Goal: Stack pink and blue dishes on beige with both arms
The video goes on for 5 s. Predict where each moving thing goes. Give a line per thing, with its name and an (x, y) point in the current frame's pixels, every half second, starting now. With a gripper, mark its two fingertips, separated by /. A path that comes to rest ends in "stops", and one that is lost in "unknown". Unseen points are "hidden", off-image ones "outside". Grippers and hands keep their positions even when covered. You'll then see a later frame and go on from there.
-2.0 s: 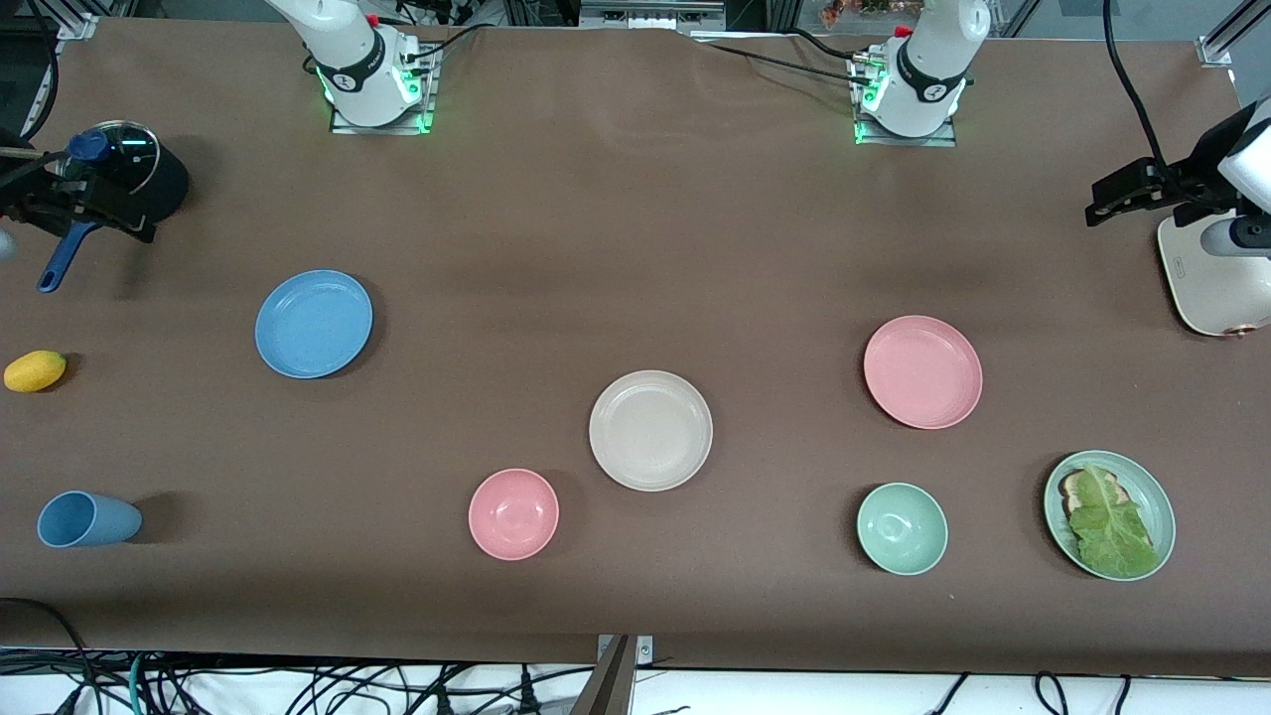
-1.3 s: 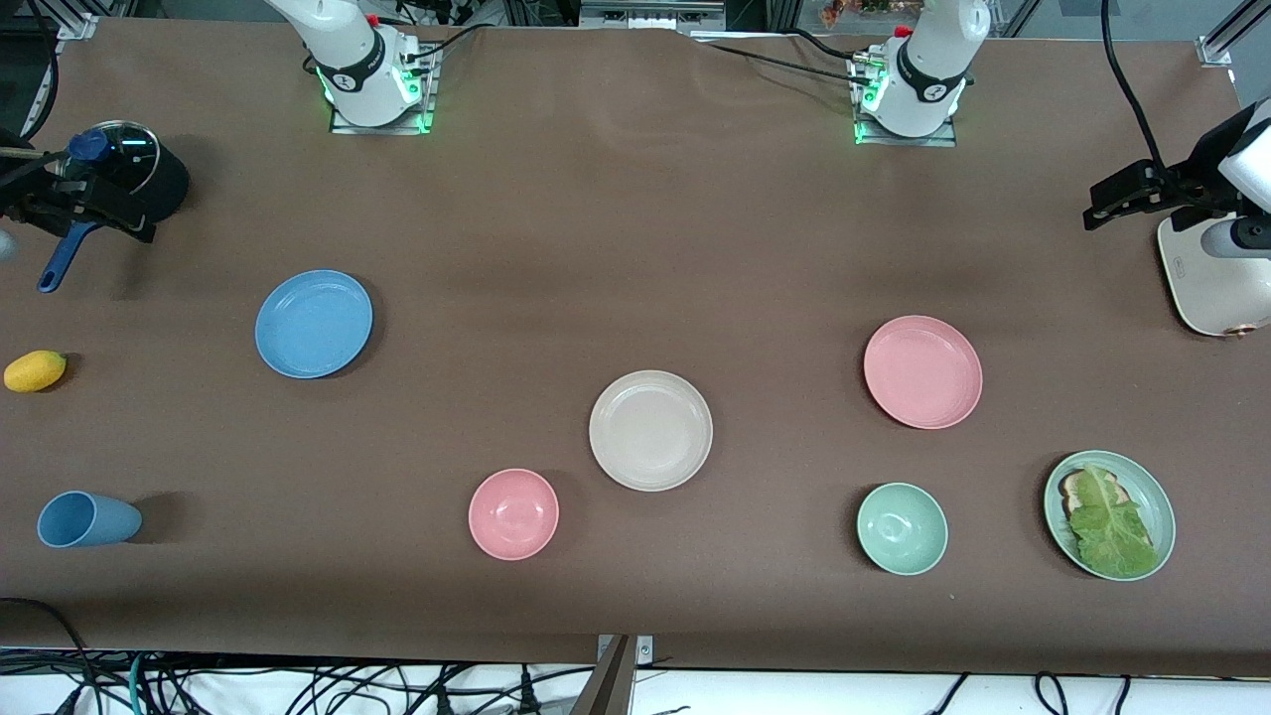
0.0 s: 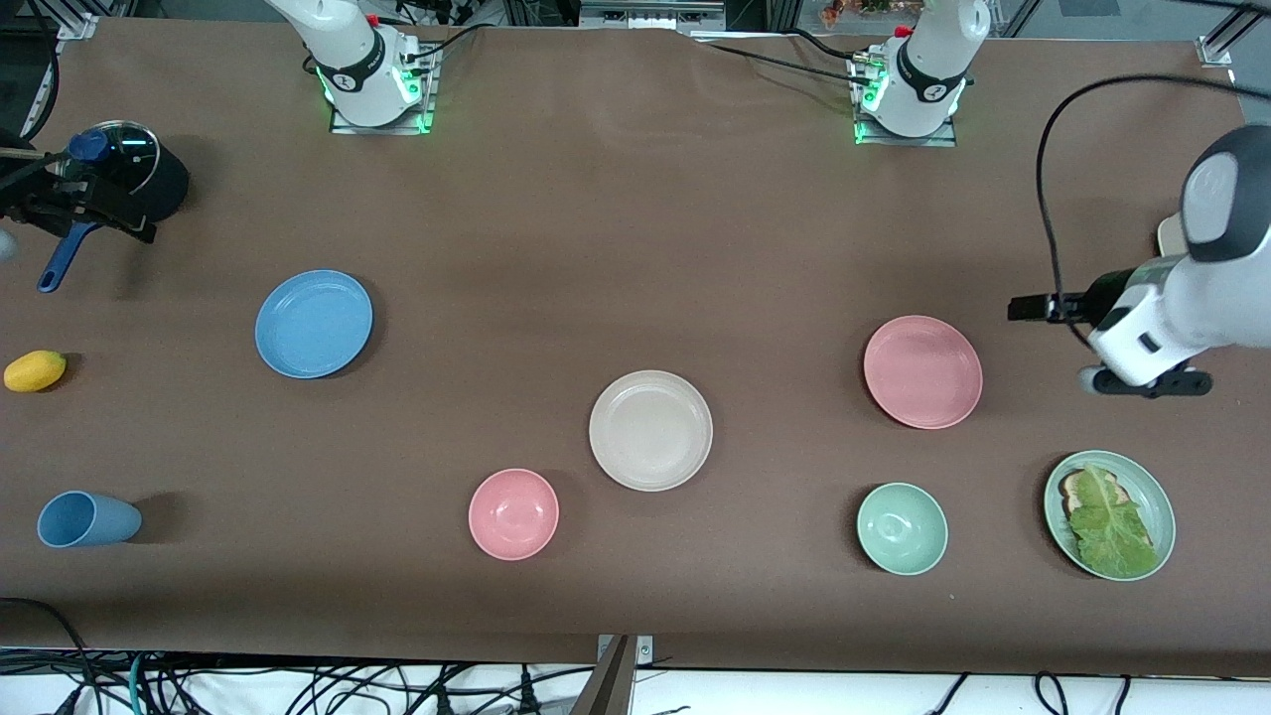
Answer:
pink plate: (924, 371) (924, 371) (924, 371) (924, 371) (924, 371) (924, 371) (924, 371) (923, 371) (922, 373) (926, 383) (892, 388)
robot's left gripper: (1012, 311)/(1077, 312) (986, 333)/(1047, 334) (980, 390)/(1033, 389) (995, 414)/(1035, 418) (977, 410)/(1014, 418) (977, 393)/(1010, 404) (965, 385)/(994, 392) (964, 380)/(991, 384) (968, 386)/(973, 387) (971, 388)/(973, 388) (946, 393)/(948, 394)

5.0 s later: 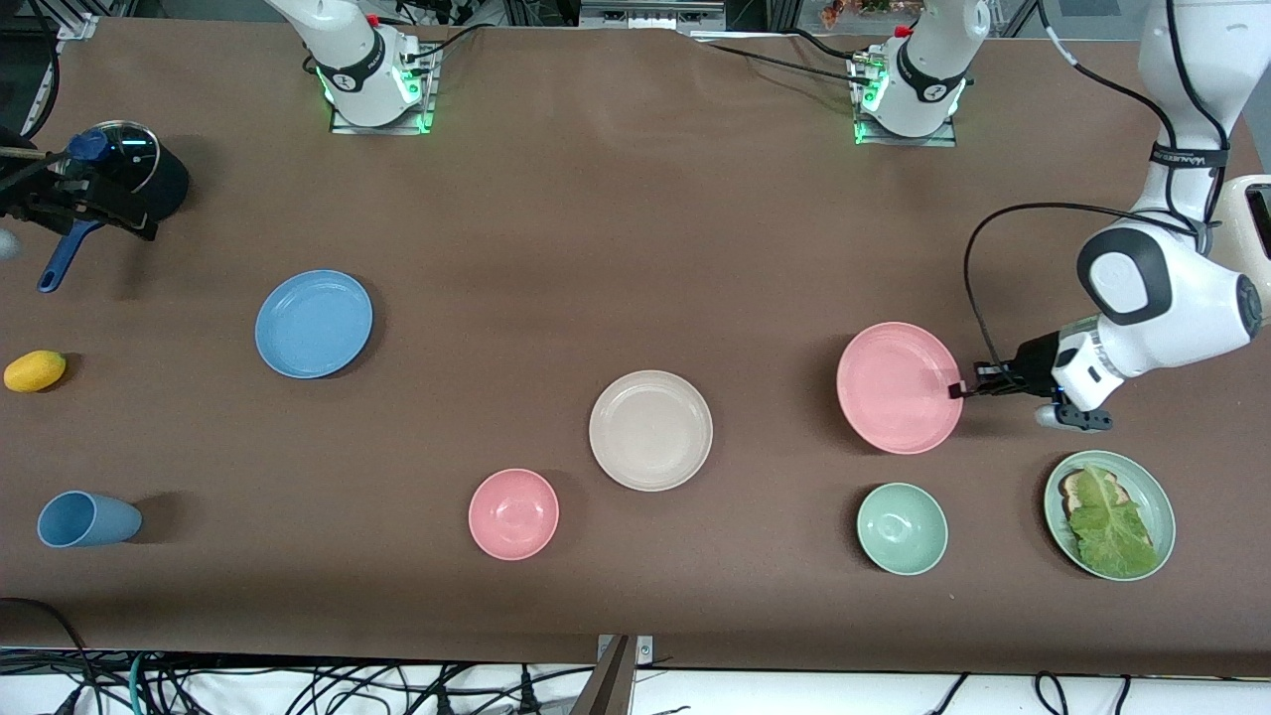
pink plate: (900, 387) (819, 391) (758, 397) (707, 412) (677, 418) (668, 422) (658, 426) stops
robot's left gripper: (952, 393)/(954, 394) (878, 392)/(880, 393) (819, 391)/(822, 391) (760, 404)/(763, 403) (729, 408)/(731, 408) (715, 414)/(718, 413) (709, 420)/(723, 416) (704, 429)/(741, 421) (747, 439)/(797, 434) (818, 441)/(872, 444) (903, 438)/(957, 450)
robot's right gripper: (74, 229)/(151, 234) (73, 228)/(151, 234) (73, 228)/(150, 234) (73, 228)/(150, 234) (73, 228)/(150, 234) (73, 228)/(150, 234) (73, 228)/(150, 234) (73, 228)/(150, 234) (110, 243)/(182, 250) (179, 305)/(232, 315) (223, 320)/(258, 326)

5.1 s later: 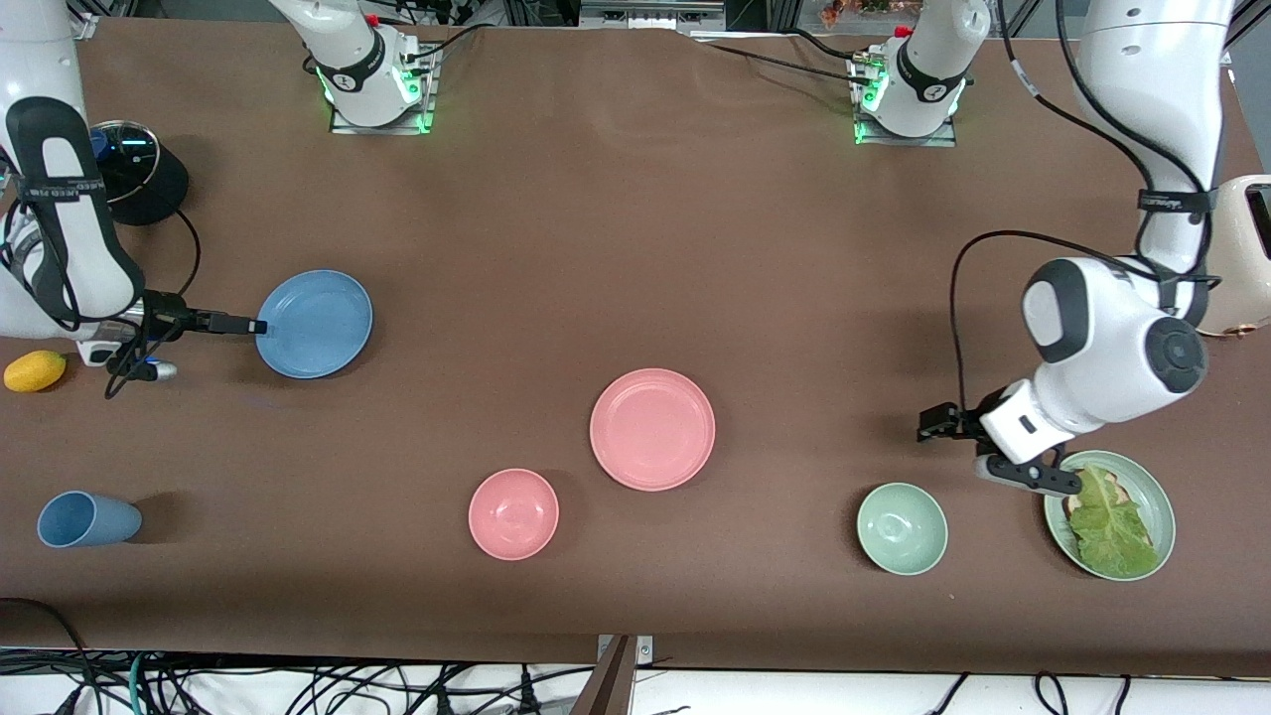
blue plate: (314, 324) (316, 331) (318, 339) (349, 349) (469, 382) (579, 417) (641, 438) (651, 438) stops
robot's left gripper: (921, 437)/(975, 450) (985, 418)/(1041, 435) (1006, 401)/(1064, 417) (1027, 354)/(1088, 369) (1049, 327)/(1117, 339) (1066, 312)/(1136, 310) (1052, 275)/(1130, 277) (1079, 262)/(1159, 260) (1093, 258)/(1173, 255) (1084, 256)/(1162, 253) (1084, 256)/(1161, 252)
robot's right gripper: (232, 323)/(264, 327) (261, 329)/(276, 330) (270, 333)/(272, 333) (287, 351)/(289, 350) (406, 370)/(408, 370) (542, 404)/(544, 404) (595, 417)/(597, 418) (595, 417)/(611, 421) (530, 412)/(579, 418) (343, 374)/(406, 379) (225, 326)/(295, 332)

